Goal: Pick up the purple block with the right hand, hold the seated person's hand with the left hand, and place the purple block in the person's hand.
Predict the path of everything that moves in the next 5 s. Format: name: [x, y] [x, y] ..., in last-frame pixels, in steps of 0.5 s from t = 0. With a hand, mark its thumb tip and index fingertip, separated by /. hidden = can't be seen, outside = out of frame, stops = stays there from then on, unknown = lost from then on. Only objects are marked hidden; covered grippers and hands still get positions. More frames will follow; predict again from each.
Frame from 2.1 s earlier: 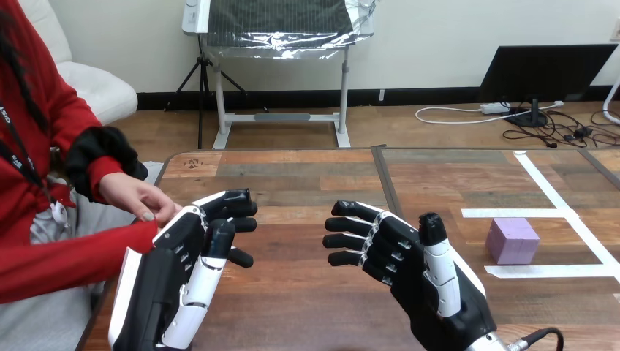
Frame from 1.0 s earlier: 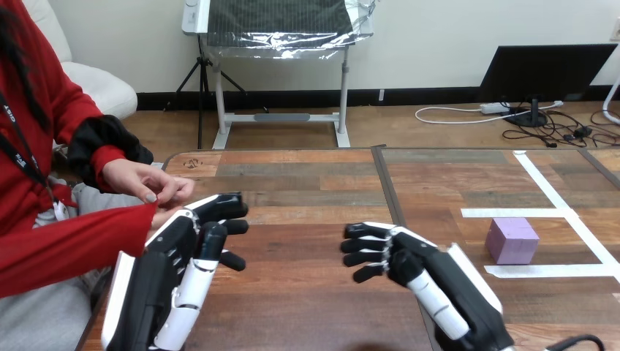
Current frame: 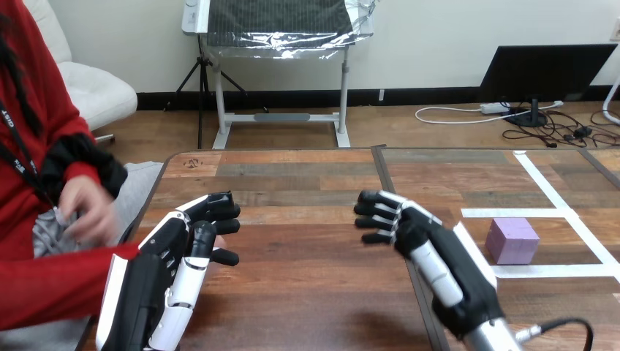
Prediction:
left robot hand: [205, 224]/[238, 210] [208, 225]/[239, 211] [210, 227]/[239, 212] [207, 226]/[236, 210] [203, 225]/[233, 209] [200, 224]/[230, 208] [197, 223]/[228, 209] [197, 224]/[228, 210] [197, 225]/[226, 210] stops
right robot hand: [402, 229]/[358, 198] [411, 208]/[377, 176] [419, 187]/[395, 155] [419, 172]/[411, 131] [419, 176]/[423, 139] [418, 180]/[436, 147] [427, 199]/[452, 167] [435, 213]/[466, 178] [440, 218]/[474, 182] [448, 224]/[482, 188] [456, 236]/[489, 195]
human hand on the right: [222, 239]/[225, 250] [229, 240]/[231, 254] [235, 241]/[236, 257] stops

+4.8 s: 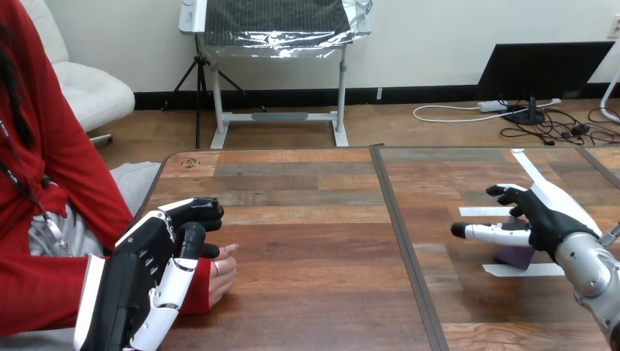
purple block: [518, 244] [519, 245] [520, 246] [521, 247] [521, 249] [521, 255] stops
right robot hand: [452, 229]/[486, 191] [462, 247]/[493, 200] [465, 253]/[492, 201] [470, 259]/[491, 204] [477, 265]/[486, 213] [481, 260]/[490, 220] [482, 255]/[491, 223] [479, 249]/[489, 219] [475, 243]/[487, 214] [465, 227]/[477, 199] [457, 214]/[469, 185]

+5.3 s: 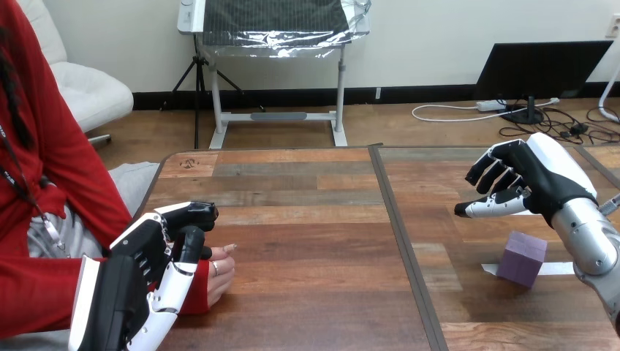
right robot hand: [455, 209]/[467, 180] [449, 222]/[459, 181] [461, 231]/[470, 185] [472, 240]/[481, 189] [476, 247]/[483, 194] [480, 253]/[485, 198] [485, 258]/[488, 202] [491, 262]/[492, 207] [495, 265]/[494, 211] [497, 270]/[494, 215] [501, 276]/[494, 223]

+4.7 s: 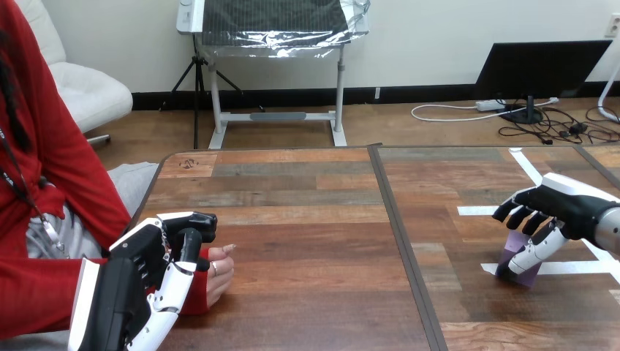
left robot hand: [193, 232]/[215, 222] [192, 231]/[215, 222] [189, 230]/[212, 221] [186, 230]/[210, 219] [183, 230]/[209, 220] [182, 230]/[208, 219] [182, 230]/[207, 219] [193, 238]/[210, 226] [206, 248]/[215, 235] [214, 312]/[186, 253] [177, 325]/[150, 234]
right robot hand: [499, 272]/[494, 217] [503, 278]/[494, 227] [508, 284]/[498, 233] [512, 291]/[502, 238] [512, 278]/[506, 236] [512, 273]/[511, 233] [511, 270]/[511, 230] [510, 270]/[511, 230] [509, 270]/[510, 230] [508, 272]/[509, 231] [503, 269]/[505, 229]

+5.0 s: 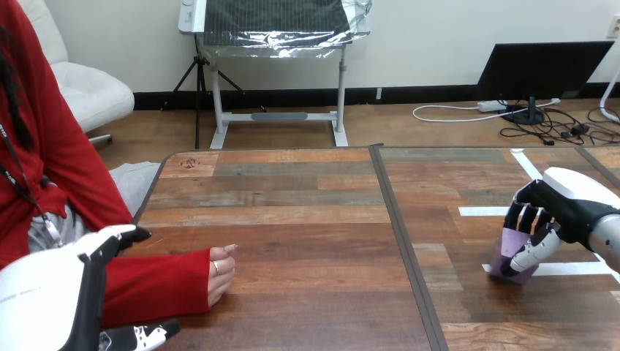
purple block: [513, 257] [505, 256] [505, 256] [505, 256] [504, 256] [502, 256] [501, 256] [499, 255] [498, 253] stops
left robot hand: [177, 325]/[150, 234] [174, 325]/[154, 228] [170, 325]/[155, 228] [165, 325]/[156, 229] [166, 324]/[162, 231] [169, 322]/[168, 233] [170, 322]/[172, 235] [170, 324]/[171, 239] [171, 327]/[173, 244] [173, 323]/[176, 246] [175, 323]/[180, 249]
right robot hand: [503, 269]/[505, 229] [495, 269]/[496, 229] [495, 269]/[496, 229] [495, 269]/[496, 229] [494, 268]/[495, 228] [493, 268]/[494, 228] [491, 268]/[492, 228] [490, 268]/[491, 227] [488, 266]/[489, 226] stops
human hand on the right: [236, 246]/[233, 261] [236, 246]/[233, 261] [237, 246]/[234, 261] [237, 246]/[234, 261] [238, 248]/[235, 262] [238, 249]/[235, 263] [239, 250]/[236, 264] [241, 251]/[237, 265] [246, 256]/[241, 269] [254, 258]/[246, 271] [259, 262]/[250, 273]

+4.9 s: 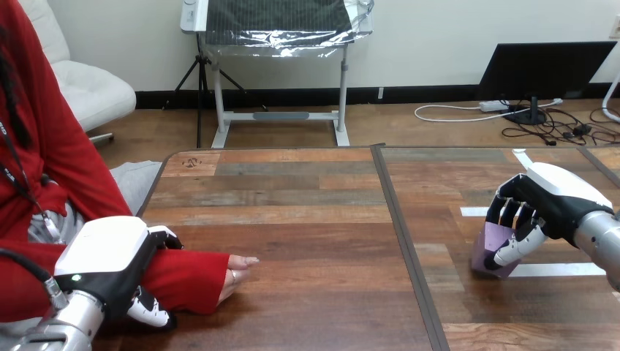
purple block: [495, 250] [495, 248] [495, 247] [495, 246] [495, 246] [495, 246] [485, 247] [476, 248] [465, 249] [459, 247] [452, 246]
left robot hand: [174, 323]/[180, 248] [175, 322]/[177, 250] [177, 321]/[178, 250] [178, 320]/[174, 251] [182, 317]/[173, 253] [187, 314]/[175, 255] [187, 315]/[175, 256] [188, 316]/[175, 258] [190, 319]/[177, 259] [203, 318]/[189, 256] [215, 303]/[197, 242]
right robot hand: [485, 263]/[486, 223] [485, 261]/[486, 221] [485, 260]/[486, 220] [485, 259]/[486, 219] [485, 258]/[486, 219] [485, 258]/[486, 219] [476, 259]/[477, 220] [466, 261]/[468, 221] [456, 262]/[458, 222] [449, 259]/[451, 220] [442, 257]/[445, 219]
human hand on the right: [259, 261]/[249, 272] [263, 265]/[253, 277] [266, 267]/[257, 278] [268, 268]/[259, 278] [267, 267]/[258, 278] [266, 265]/[258, 277] [267, 264]/[258, 277] [268, 263]/[258, 277] [270, 263]/[260, 277] [283, 261]/[272, 277] [295, 245]/[286, 261]

